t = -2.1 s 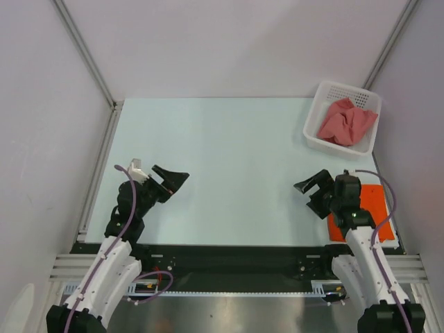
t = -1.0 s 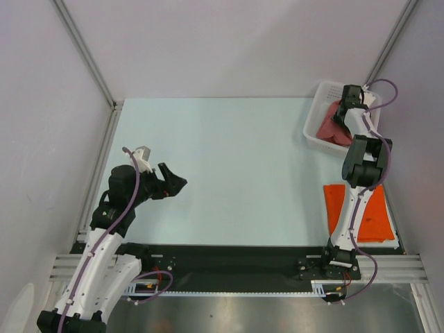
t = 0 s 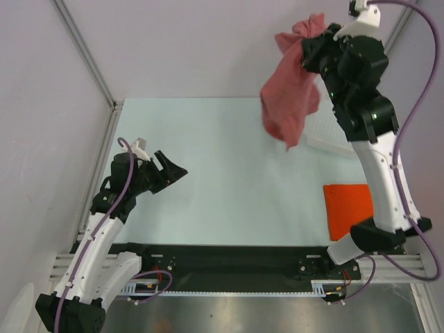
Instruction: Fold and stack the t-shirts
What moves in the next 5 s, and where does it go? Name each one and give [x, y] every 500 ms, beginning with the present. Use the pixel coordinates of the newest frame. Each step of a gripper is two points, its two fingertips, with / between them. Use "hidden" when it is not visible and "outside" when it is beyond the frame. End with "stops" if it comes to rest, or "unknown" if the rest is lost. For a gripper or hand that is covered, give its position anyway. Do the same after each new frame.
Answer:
pink-red t-shirt: [291, 85] [253, 186] [253, 187] [241, 185] [227, 184] [223, 186] stops
robot's left gripper: [172, 179]/[185, 170] [187, 175]/[198, 170] [208, 193]/[226, 191] [219, 197]/[219, 197] [186, 172]/[186, 172] [182, 137]/[195, 136] [190, 184]/[202, 185] [217, 193]/[224, 195] [222, 195]/[223, 196] [206, 180]/[206, 180] [138, 180]/[153, 177]
robot's right gripper: [306, 42]/[306, 42] [272, 183]/[288, 185] [280, 184]/[298, 189] [286, 190]/[286, 190] [288, 173]/[288, 173] [282, 141]/[283, 142] [279, 174]/[291, 176] [274, 201]/[286, 205] [271, 200]/[282, 204] [270, 199]/[272, 200] [278, 198]/[278, 198]

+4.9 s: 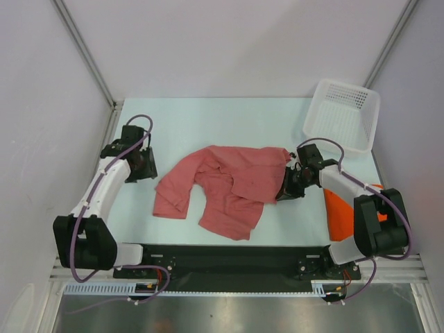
pink-red t-shirt: [225, 187] [225, 187] [225, 187] [225, 187] [225, 187] [227, 169] [228, 149] [228, 140] [221, 173] [226, 177] [216, 162]
robot's left gripper: [138, 180]/[153, 177] [176, 196]/[181, 194] [176, 200]/[181, 199] [173, 202]/[180, 201] [174, 199]/[174, 199] [158, 156]/[158, 156] [126, 90]/[126, 90] [46, 92]/[46, 92] [62, 92]/[62, 92] [142, 99]/[142, 99] [148, 99]/[148, 99]
robot's right gripper: [277, 199]/[277, 199] [278, 199]/[278, 199] [277, 200]/[277, 200] [277, 200]/[277, 200] [278, 201]/[278, 201] [288, 164]/[288, 164] [311, 86]/[311, 86] [373, 88]/[373, 88] [349, 78]/[349, 78] [299, 87]/[299, 87] [275, 87]/[275, 87]

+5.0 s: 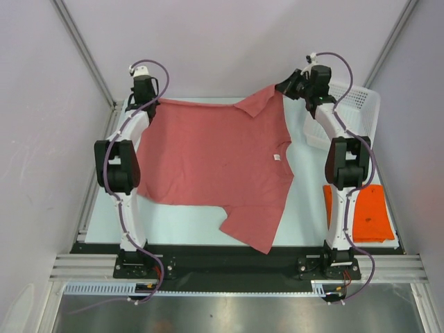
pink-red t-shirt: [216, 162] [216, 165] [215, 171] [214, 174] stops
white plastic basket: [341, 116] [341, 116] [341, 116] [342, 116] [342, 116] [342, 116] [343, 116] [345, 116] [349, 117] [353, 118] [353, 118]
robot's left gripper: [148, 99]/[148, 99] [152, 106]/[152, 106] [151, 124]/[151, 124] [150, 135]/[150, 135] [143, 139]/[144, 138] [143, 150]/[149, 148] [135, 140]/[147, 134] [147, 146]/[155, 141] [146, 149]/[154, 143] [144, 152]/[153, 145] [143, 153]/[147, 149]
robot's right gripper: [275, 87]/[275, 87] [274, 99]/[274, 99] [278, 115]/[278, 115] [280, 132]/[280, 132] [280, 136]/[280, 136] [279, 144]/[279, 144] [283, 138]/[289, 140] [281, 135]/[289, 139] [290, 134]/[302, 138] [274, 133]/[286, 136] [281, 132]/[290, 136]

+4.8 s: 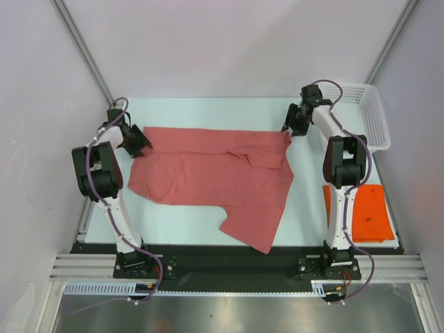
robot's left gripper: [144, 154]/[151, 147] [142, 150]/[143, 149] [142, 150]/[143, 149] [138, 151]/[144, 146] [133, 132]/[145, 124] [141, 135]/[152, 129] [141, 130]/[150, 124] [143, 128]/[152, 122] [146, 133]/[153, 128] [146, 129]/[150, 126] [148, 126]/[148, 126]

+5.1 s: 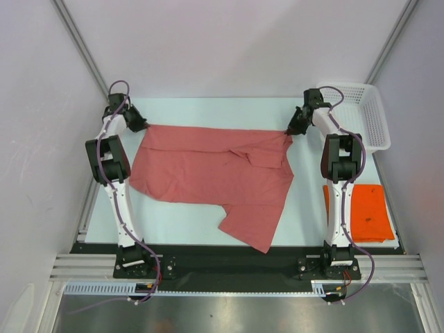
robot's left gripper: [149, 126]/[149, 126] [135, 135]/[145, 128] [140, 165]/[152, 158] [145, 192]/[155, 186] [123, 200]/[134, 188] [122, 210]/[129, 200] [123, 202]/[128, 192] [125, 204]/[129, 197] [127, 199]/[127, 199] stops
robot's right gripper: [287, 134]/[287, 134] [286, 128]/[297, 134] [282, 128]/[298, 134] [276, 145]/[294, 149] [276, 159]/[292, 163] [281, 173]/[297, 179] [280, 173]/[295, 178] [279, 174]/[295, 180] [277, 195]/[288, 201] [275, 214]/[282, 219] [275, 216]/[282, 221]

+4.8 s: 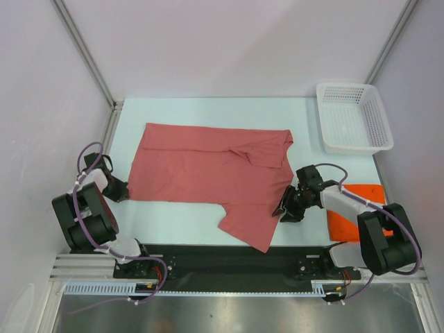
robot's left gripper: [127, 197]/[127, 197] [127, 196]/[127, 196] [123, 190]/[129, 183] [222, 149]/[226, 147] [246, 158]/[247, 157] [242, 160]/[246, 158] [246, 159]/[249, 157] [248, 158]/[248, 158] [244, 160]/[244, 160] [246, 161]/[246, 161] [243, 164]/[243, 164]
robot's right gripper: [273, 215]/[281, 220] [278, 216]/[286, 220] [280, 162]/[290, 167] [276, 155]/[280, 157] [276, 154]/[281, 156] [279, 159]/[283, 162] [278, 159]/[282, 161] [277, 161]/[282, 164] [277, 161]/[282, 164] [277, 163]/[281, 165] [280, 162]/[280, 162]

